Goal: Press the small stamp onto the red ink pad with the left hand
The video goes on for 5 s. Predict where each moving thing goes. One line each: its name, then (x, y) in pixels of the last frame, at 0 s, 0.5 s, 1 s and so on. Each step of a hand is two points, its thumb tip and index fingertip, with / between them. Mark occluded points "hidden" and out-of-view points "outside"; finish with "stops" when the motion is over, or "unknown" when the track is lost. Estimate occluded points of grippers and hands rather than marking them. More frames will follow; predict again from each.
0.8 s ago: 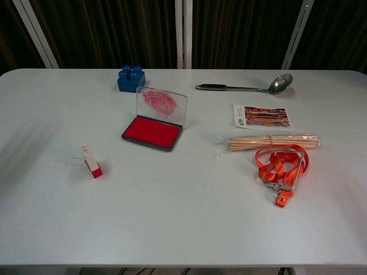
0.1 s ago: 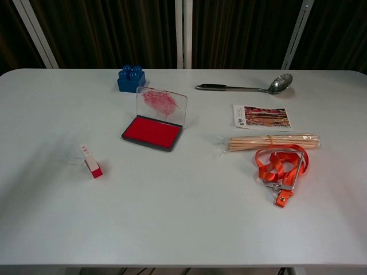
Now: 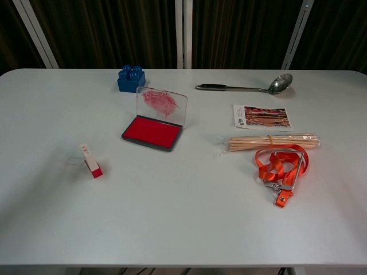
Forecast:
small white and red stamp: (91, 161) (91, 161) (91, 161) (91, 161) (91, 161) (92, 160) (91, 160) (91, 149) (123, 114) (146, 117) (149, 121)
left robot hand: outside outside (64, 173)/(104, 141) (79, 171)/(105, 152) (86, 166)/(101, 155) (88, 165)/(97, 157) (88, 164)/(92, 156) (91, 154)/(94, 146) (124, 118)/(127, 109) (147, 120)/(151, 111) (151, 124)/(154, 115)

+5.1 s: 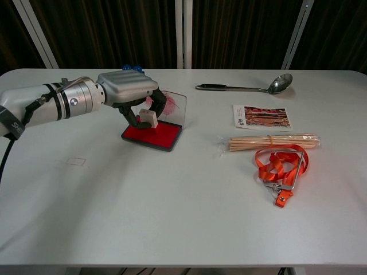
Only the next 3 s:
small white and red stamp: (149, 121) (149, 118) (116, 120) (69, 151) stops
left robot hand: (151, 125)/(153, 116) (151, 121)/(154, 112) (117, 124)/(121, 115) (70, 155)/(73, 147) (69, 155)/(73, 147) (69, 152)/(78, 146) (67, 152)/(82, 144)

